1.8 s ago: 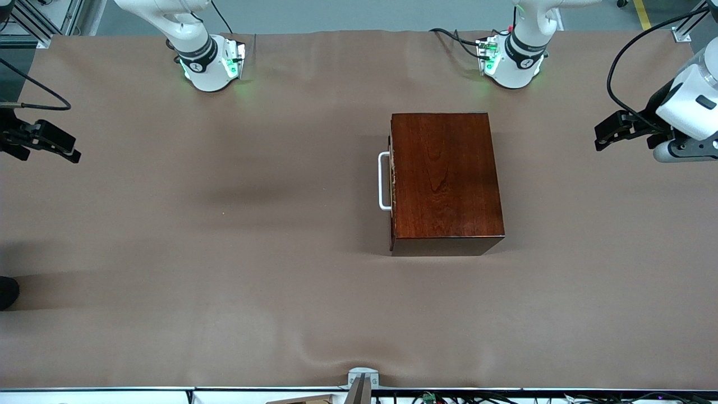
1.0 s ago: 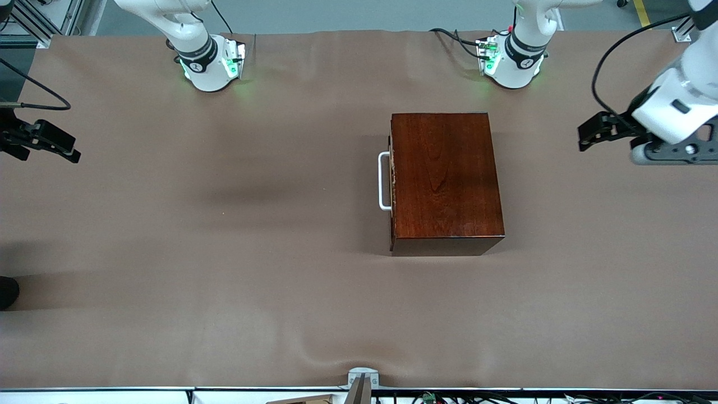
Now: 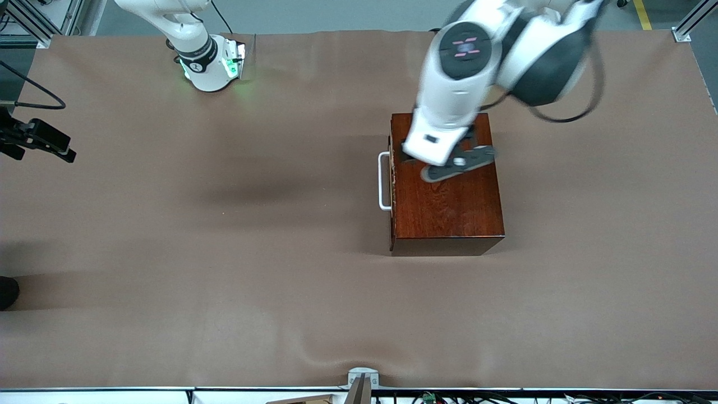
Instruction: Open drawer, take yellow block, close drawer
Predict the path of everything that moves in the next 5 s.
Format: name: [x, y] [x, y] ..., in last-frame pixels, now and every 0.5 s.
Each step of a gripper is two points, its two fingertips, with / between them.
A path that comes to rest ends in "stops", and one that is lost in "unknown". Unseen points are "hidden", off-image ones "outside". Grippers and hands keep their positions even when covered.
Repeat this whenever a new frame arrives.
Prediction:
wooden drawer with white handle: [438, 185] [438, 185] [438, 185] [438, 185] [438, 185] [438, 185] [437, 185] [434, 185] [430, 185] [423, 185] [412, 185]
robot's left gripper: [415, 160]/[453, 147] [354, 170]/[388, 157] [328, 179]/[360, 167] [340, 178]/[372, 169] [350, 180]/[380, 174] [355, 181]/[385, 175] [354, 189]/[384, 184] [347, 192]/[377, 186] [344, 190]/[374, 183] [339, 185]/[369, 178] [325, 185]/[355, 179]

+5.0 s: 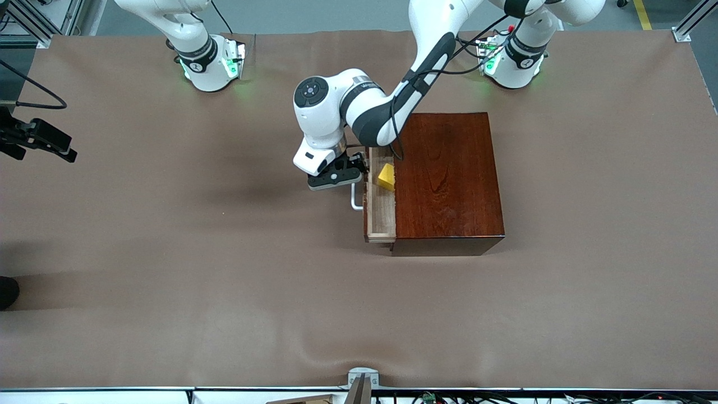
wooden drawer with white handle: [412, 185] [399, 185] [390, 186] [383, 186] stops
yellow block: [389, 176] [378, 177] [370, 178] [362, 178] [357, 180] stops
robot's left gripper: [324, 185]/[354, 179] [312, 185]/[342, 179] [303, 185]/[334, 181] [297, 185]/[328, 182] [290, 187]/[321, 184] [285, 189]/[318, 186] [296, 195]/[332, 189] [356, 211]/[392, 197] [429, 211]/[465, 196] [512, 205]/[550, 192] [588, 189]/[630, 181]
robot's right gripper: [25, 155]/[73, 158] [25, 155]/[73, 158] [25, 155]/[73, 158] [25, 155]/[73, 158] [25, 155]/[73, 158] [28, 155]/[75, 157] [38, 155]/[84, 155] [53, 157]/[98, 156] [103, 158]/[146, 158] [208, 140]/[246, 151] [294, 126]/[321, 150]

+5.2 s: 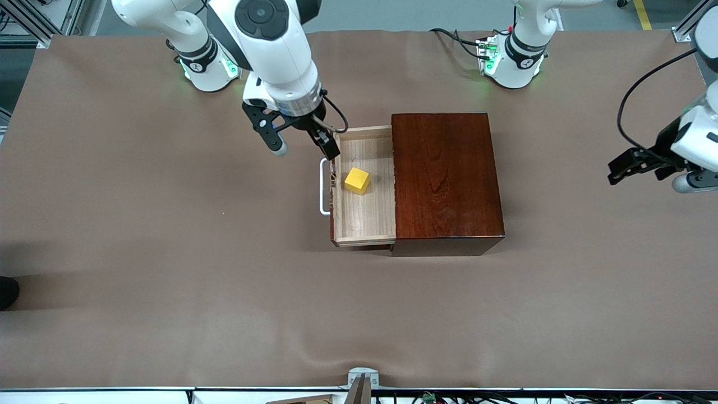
yellow block: [357, 181] [357, 181] [357, 181] [357, 181] [357, 181] [357, 181] [357, 181] [357, 181] [357, 181] [358, 178] [354, 165]
robot's left gripper: [612, 181]/[656, 177] [621, 169]/[667, 170] [632, 158]/[679, 159] [638, 149]/[686, 149] [633, 144]/[680, 145] stops
robot's right gripper: [309, 128]/[330, 156] [336, 128]/[346, 161] [352, 138]/[353, 172] [355, 143]/[355, 176] [357, 145]/[354, 177] [362, 147]/[355, 179] [368, 151]/[358, 181] [367, 158]/[357, 187] [368, 162]/[358, 190] [366, 172]/[361, 188] [369, 157]/[363, 175]

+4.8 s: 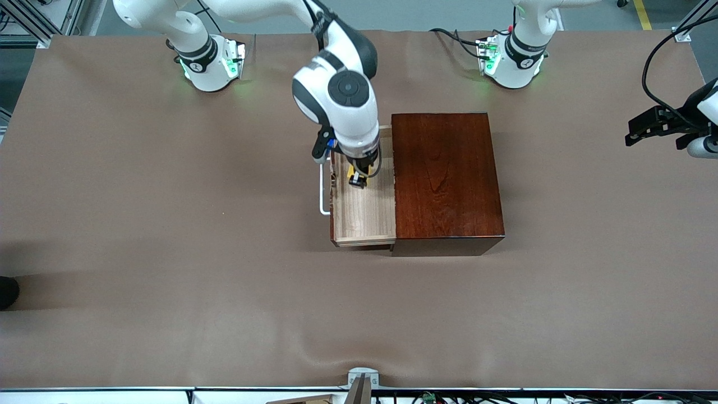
yellow block: [359, 174] [333, 156] [226, 170] [133, 193] [96, 220] [125, 238] [148, 241] [155, 241] stops
robot's left gripper: [628, 142]/[676, 145] [619, 143]/[666, 145] [555, 150]/[600, 148] [495, 164]/[537, 156] [438, 175]/[476, 161] [380, 180]/[411, 161] [340, 175]/[361, 148] [326, 183]/[331, 153] [319, 189]/[317, 160] [311, 193]/[311, 163] [324, 204]/[322, 174]
robot's right gripper: [369, 167]/[363, 184] [351, 145]/[349, 165] [239, 153]/[248, 174] [113, 174]/[132, 187] [82, 213]/[103, 217] [119, 231]/[138, 232] [138, 236]/[156, 235] [146, 235]/[163, 235] [135, 231]/[164, 235] [83, 209]/[118, 213] [35, 154]/[77, 157]

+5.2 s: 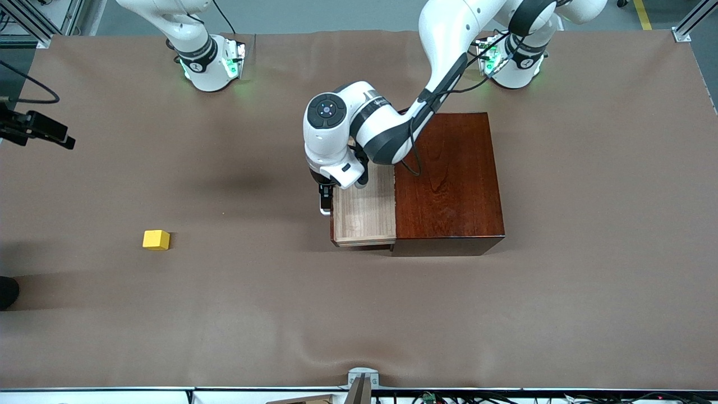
wooden drawer with white handle: [378, 186] [385, 185] [414, 185] [437, 185] stops
robot's left gripper: [325, 203]/[325, 173] [332, 197]/[332, 167] [362, 194]/[360, 163] [386, 193]/[383, 162] [391, 192]/[388, 160] [373, 180]/[373, 148] [404, 195]/[407, 159] [485, 222]/[491, 183] [570, 215]/[585, 176] [611, 193]/[641, 164] [606, 173]/[649, 160]

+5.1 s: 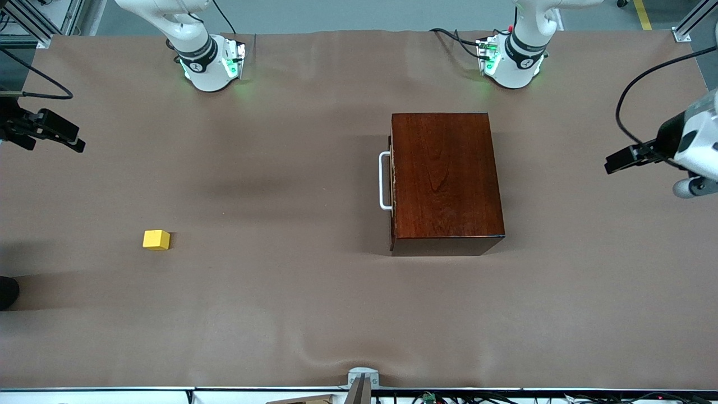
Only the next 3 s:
robot's left gripper: [609, 170]/[652, 159] [622, 156]/[666, 151] [617, 151]/[663, 149] [621, 150]/[670, 150] [620, 149]/[669, 149] [616, 143]/[665, 143] [615, 144]/[664, 145]

